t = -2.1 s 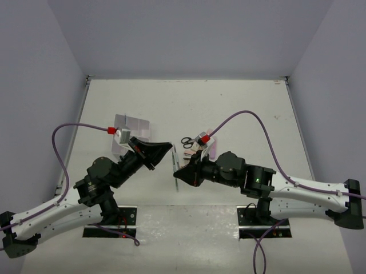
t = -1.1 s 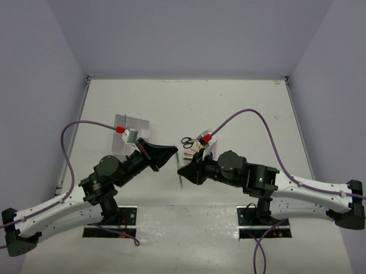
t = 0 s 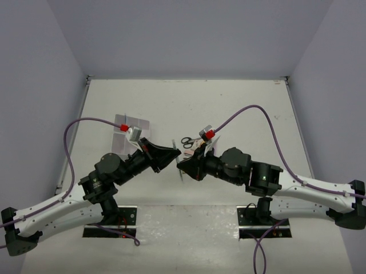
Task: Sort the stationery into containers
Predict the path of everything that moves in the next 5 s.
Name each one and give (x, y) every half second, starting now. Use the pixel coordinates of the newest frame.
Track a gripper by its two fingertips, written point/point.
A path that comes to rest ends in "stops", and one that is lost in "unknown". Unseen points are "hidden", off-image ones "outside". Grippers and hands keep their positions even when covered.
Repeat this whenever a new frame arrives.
green pen: (178, 161) (175, 160) (176, 158) (175, 160) (173, 163) (174, 160) (175, 156) (176, 151) (174, 148) (175, 156) (176, 156)
robot's left gripper: (179, 150)/(180, 150) (177, 150)/(178, 151) (175, 146)/(179, 153) (163, 133)/(173, 143) (169, 135)/(173, 138) (174, 140)/(174, 140) (175, 137)/(175, 137) (176, 134)/(176, 134) (177, 140)/(178, 141) (170, 141)/(181, 147) (179, 144)/(182, 145)
robot's right gripper: (178, 164)/(179, 163) (169, 167)/(176, 161) (168, 165)/(169, 165) (167, 168)/(168, 167) (166, 170)/(167, 170) (167, 167)/(167, 166) (170, 162)/(171, 161) (172, 157)/(172, 156) (167, 153)/(168, 152) (169, 162)/(170, 161) (170, 163)/(170, 162)

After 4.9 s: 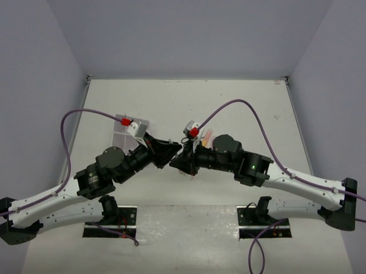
green pen: (177, 157) (170, 151) (166, 147) hidden hidden hidden hidden (125, 122) stops
robot's left gripper: (179, 143)/(181, 145) (179, 145)/(180, 145) (160, 127)/(161, 127) (119, 94)/(119, 94) (115, 104)/(116, 104) (116, 107)/(117, 106) (101, 108)/(122, 101) (88, 130)/(110, 124) (105, 138)/(126, 135) (109, 138)/(129, 137) (109, 138)/(130, 137)
robot's right gripper: (170, 163)/(171, 161) (169, 163)/(170, 162) (177, 167)/(191, 153) (201, 167)/(216, 157) (203, 168)/(219, 159) (200, 169)/(216, 160) (190, 159)/(209, 152) (190, 156)/(209, 159) (191, 165)/(203, 169) (194, 165)/(201, 167) (197, 167)/(198, 168)

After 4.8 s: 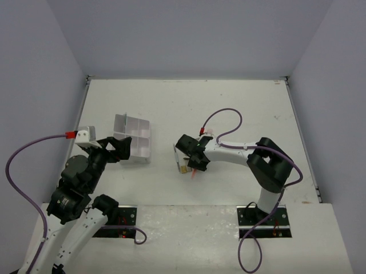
orange pen: (197, 165) (203, 171) (203, 169) (195, 163) (183, 165) (177, 165) (161, 141) (137, 107) hidden hidden (122, 124)
robot's left gripper: (110, 138)/(130, 137) (110, 138)/(130, 137) (119, 138)/(138, 139) (143, 134)/(153, 144) (168, 141)/(171, 151) (178, 150)/(178, 154) (174, 129)/(175, 129) (120, 90)/(121, 90) (112, 101)/(113, 101) (103, 112)/(123, 105) (99, 110)/(121, 104)
robot's right gripper: (195, 166)/(200, 168) (200, 171)/(201, 171) (203, 174)/(204, 174) (196, 166)/(197, 166) (183, 172)/(183, 171) (177, 170)/(178, 169) (180, 167)/(194, 155) (203, 167)/(218, 159) (205, 170)/(220, 162) (197, 169)/(214, 161) (181, 159)/(199, 155)

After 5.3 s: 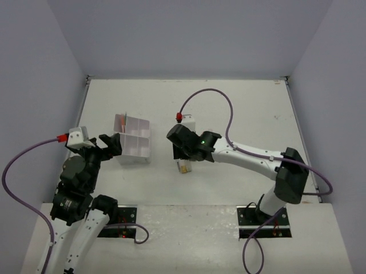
blue pen: (177, 158) (177, 158) (177, 158) (177, 152) (179, 154) (178, 159) (176, 163) (171, 147) (161, 116) hidden hidden
robot's left gripper: (96, 137)/(118, 133) (94, 139)/(116, 135) (95, 139)/(117, 136) (109, 135)/(129, 136) (142, 128)/(150, 142) (166, 135)/(166, 148) (178, 142)/(177, 153) (181, 144)/(181, 144) (135, 90)/(135, 90) (108, 97)/(108, 96) (109, 108)/(119, 105)
robot's right gripper: (176, 153)/(185, 152) (174, 156)/(181, 155) (177, 160)/(178, 160) (179, 152)/(179, 152) (180, 159)/(181, 159) (181, 163)/(181, 162) (178, 166)/(178, 166) (181, 165)/(182, 161) (207, 159)/(222, 150) (209, 162)/(225, 154) (208, 163)/(224, 155)

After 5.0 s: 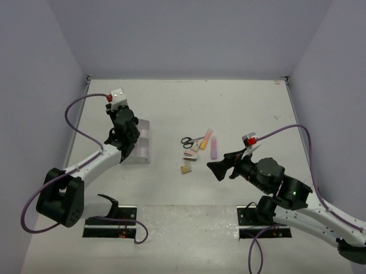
pink-purple highlighter: (214, 147) (214, 147) (214, 147) (214, 147) (211, 146) (196, 147) (183, 151) (169, 137) (149, 116) hidden hidden
robot's left gripper: (111, 107)/(116, 105) (97, 104)/(119, 94) (115, 136)/(136, 137) (121, 136)/(141, 138) (121, 136)/(141, 139) (140, 135)/(154, 138) (175, 144)/(183, 147) (182, 141)/(183, 141) (142, 104)/(145, 104) (122, 109)/(125, 109) (126, 117)/(129, 116)
robot's right gripper: (208, 163)/(224, 155) (204, 162)/(222, 155) (199, 154)/(218, 152) (209, 149)/(221, 150) (213, 152)/(217, 152) (190, 154)/(194, 152) (181, 159)/(185, 157) (179, 158)/(182, 156) (188, 161)/(206, 154) (200, 164)/(217, 159) (202, 165)/(219, 160)

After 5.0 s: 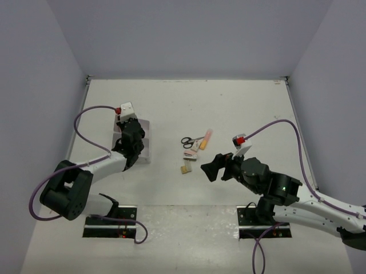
orange highlighter: (206, 139) (206, 139) (206, 139) (206, 139) (209, 143) (213, 147) (195, 152) (171, 155) (164, 148) hidden hidden
robot's left gripper: (126, 117)/(129, 116) (117, 111)/(137, 102) (116, 129)/(138, 129) (120, 138)/(140, 139) (121, 138)/(141, 140) (124, 139)/(144, 141) (155, 137)/(166, 139) (171, 143)/(177, 146) (170, 136)/(171, 136) (129, 104)/(132, 103) (124, 114)/(126, 113)
robot's right gripper: (202, 165)/(219, 160) (197, 159)/(216, 157) (200, 132)/(214, 137) (205, 139)/(213, 141) (205, 141)/(211, 143) (209, 145)/(213, 146) (186, 153)/(189, 152) (169, 159)/(173, 157) (164, 159)/(183, 150) (198, 157)/(217, 152) (203, 162)/(221, 157)

